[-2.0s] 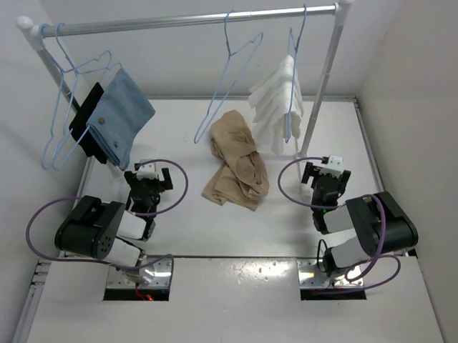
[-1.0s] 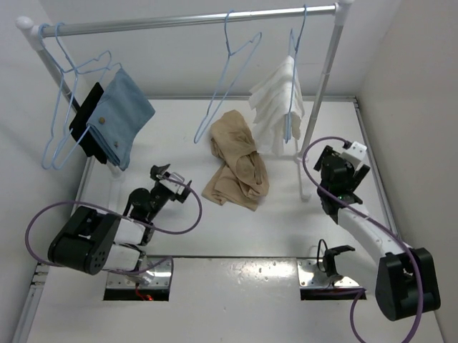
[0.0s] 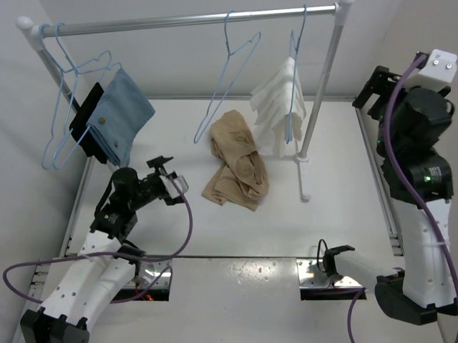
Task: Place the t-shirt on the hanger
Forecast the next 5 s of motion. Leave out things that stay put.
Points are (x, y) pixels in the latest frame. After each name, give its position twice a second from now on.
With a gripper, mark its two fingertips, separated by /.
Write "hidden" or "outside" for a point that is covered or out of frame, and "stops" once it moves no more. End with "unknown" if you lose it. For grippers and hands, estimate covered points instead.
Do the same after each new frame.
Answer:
light blue wire hanger: (227, 80) (227, 80) (227, 80) (227, 73) (232, 67) (229, 67) (231, 118) (241, 173) (245, 191) (239, 197) (235, 193)
robot's left gripper: (174, 160)/(187, 185) (165, 157)/(183, 177) (164, 160)/(183, 178) (161, 161)/(181, 178) (159, 159)/(180, 175) (161, 156)/(181, 170) (168, 156)/(186, 179) (194, 157)/(196, 184) (228, 152)/(222, 175) (239, 156)/(230, 175) (228, 174)/(228, 175)
robot's right gripper: (369, 83)/(405, 93) (304, 66)/(329, 62) (230, 82)/(249, 77) (212, 75)/(231, 75) (215, 78)/(216, 77) (207, 81)/(207, 81) (217, 139)/(217, 138) (237, 195)/(237, 194) (244, 212)/(244, 212) (238, 212)/(239, 212) (239, 210)/(240, 210)

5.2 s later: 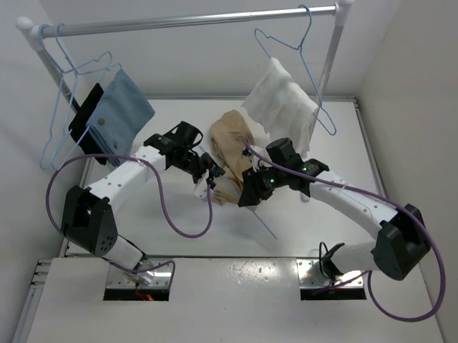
light blue wire hanger: (234, 191) (233, 187) (235, 198) (244, 197) (260, 196) (271, 194) (277, 190) (277, 194) (270, 196) (269, 198) (268, 201)
robot's left gripper: (224, 175)/(224, 175) (220, 179)/(220, 179) (221, 189)/(221, 189) (226, 169)/(219, 188) (207, 138)/(209, 166) (214, 124)/(224, 144) (232, 151)/(240, 161) (235, 160)/(236, 162) (230, 156)/(232, 158) (223, 160)/(226, 164) (225, 155)/(232, 164)
robot's right gripper: (239, 204)/(245, 199) (233, 193)/(245, 184) (227, 182)/(230, 179) (236, 170)/(236, 170) (251, 172)/(253, 171) (263, 168)/(264, 167) (273, 165)/(274, 165) (271, 171)/(272, 170) (261, 172)/(262, 172) (260, 176)/(261, 175) (260, 178)/(261, 178)

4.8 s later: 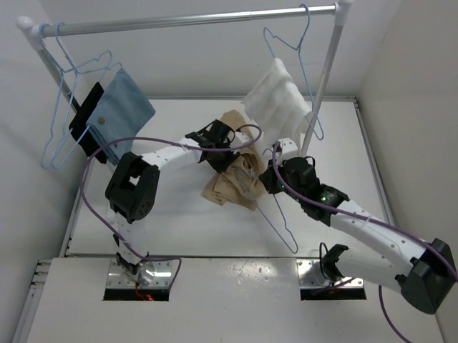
light blue wire hanger: (268, 199) (268, 202) (268, 202) (268, 202) (267, 201) (262, 195) (260, 189) (261, 185) (266, 185) (265, 193) (257, 190)
white cloth on a blue hanger: (278, 104) (280, 103) (278, 105) (278, 104) (277, 103) (276, 101) (278, 104) (281, 105) (287, 103) (279, 100) (285, 105)
robot's left gripper: (220, 163)/(225, 170) (234, 143)/(241, 151) (231, 153)/(237, 161) (227, 159)/(232, 165) (226, 158)/(226, 158) (217, 162)/(217, 162) (217, 156)/(217, 156) (217, 155)/(217, 155) (218, 156)/(218, 156) (222, 153)/(222, 153) (223, 159)/(223, 159)
robot's right gripper: (260, 176)/(261, 176) (261, 180)/(262, 180) (261, 181)/(262, 180) (261, 181)/(262, 181) (261, 182)/(262, 181) (250, 175)/(251, 174) (253, 169)/(255, 169) (251, 161)/(252, 160) (256, 158)/(257, 157) (258, 179)/(259, 178) (248, 169)/(249, 169)

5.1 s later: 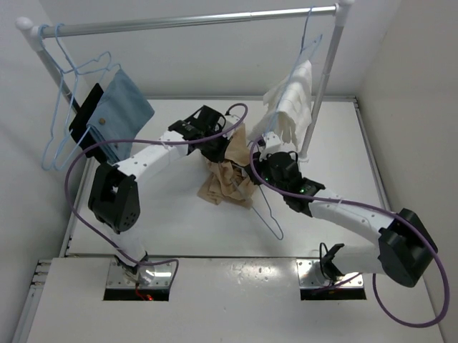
light blue wire hanger: (255, 189) (250, 185) (261, 190) (243, 186) (247, 198) (249, 203) (251, 204) (253, 204) (254, 204) (258, 203) (251, 196)
tan t-shirt: (227, 165) (217, 166) (219, 171) (213, 175) (215, 182) (216, 182) (217, 182) (217, 182) (217, 182) (216, 181) (213, 180)
robot's left gripper: (223, 160)/(223, 160) (216, 167)/(216, 167) (217, 167)/(217, 167) (219, 183)/(219, 183) (197, 173)/(204, 194) (182, 180)/(195, 198) (190, 188)/(198, 199) (196, 199)/(197, 199) (200, 189)/(209, 199) (195, 198)/(195, 198) (195, 226)/(195, 226)
robot's right gripper: (246, 166)/(247, 166) (237, 161)/(238, 160) (250, 159)/(251, 159) (229, 153)/(231, 153) (229, 169)/(231, 169) (236, 175)/(237, 175) (240, 174)/(241, 174) (244, 172)/(246, 172) (245, 173)/(247, 172) (252, 170)/(253, 170) (242, 163)/(243, 162)

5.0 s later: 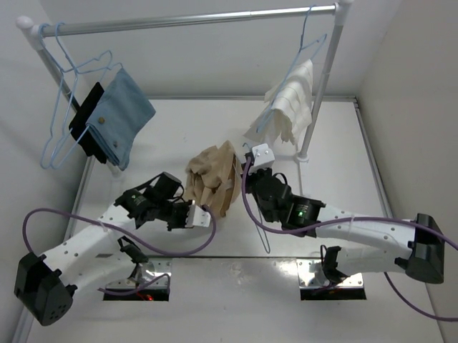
light blue wire hanger: (251, 196) (246, 197) (244, 199) (242, 200) (242, 199) (239, 197) (236, 198) (233, 198) (225, 205) (219, 212) (219, 211)
tan t-shirt: (213, 179) (214, 190) stops
robot's left gripper: (195, 224)/(195, 224) (197, 177)/(199, 200) (210, 147)/(208, 173) (212, 155)/(207, 168) (207, 169)/(207, 170) (218, 170)/(217, 175) (223, 180)/(220, 188) (221, 188)/(221, 188) (204, 192)/(204, 193) (200, 193)/(200, 194) (201, 194)/(201, 194)
robot's right gripper: (243, 163)/(244, 163) (234, 167)/(235, 167) (229, 173)/(230, 173) (227, 175)/(228, 174) (227, 174)/(228, 173) (225, 174)/(226, 173) (223, 177)/(224, 176) (224, 180)/(226, 179) (231, 184)/(253, 172) (235, 198)/(260, 193) (235, 198)/(257, 198)

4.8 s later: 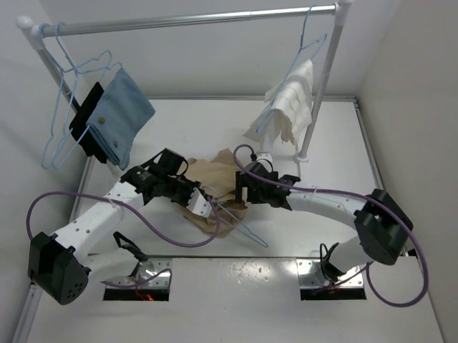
light blue wire hanger: (218, 212) (221, 208) (222, 199) (217, 185) (218, 179) (224, 185) (231, 190) (233, 192) (231, 186) (238, 181) (241, 177)
tan t-shirt: (213, 193) (213, 193) (213, 193) (217, 193) (221, 194) (227, 195) (234, 196) (235, 195) (229, 197) (236, 200) (239, 200)
robot's left gripper: (200, 195)/(200, 195) (201, 192)/(201, 192) (200, 185)/(200, 185) (192, 174)/(192, 174) (190, 168)/(190, 168) (196, 171)/(196, 172) (211, 182)/(211, 182) (216, 185)/(216, 185) (212, 179)/(212, 179) (210, 168)/(210, 170) (193, 149)/(199, 171)
robot's right gripper: (237, 197)/(261, 196) (231, 203)/(250, 203) (236, 208)/(244, 208) (260, 202)/(260, 202) (275, 196)/(276, 196) (270, 186)/(271, 186) (251, 190)/(259, 188) (246, 193)/(260, 181) (243, 192)/(245, 191) (249, 182)/(250, 181) (255, 180)/(256, 179)

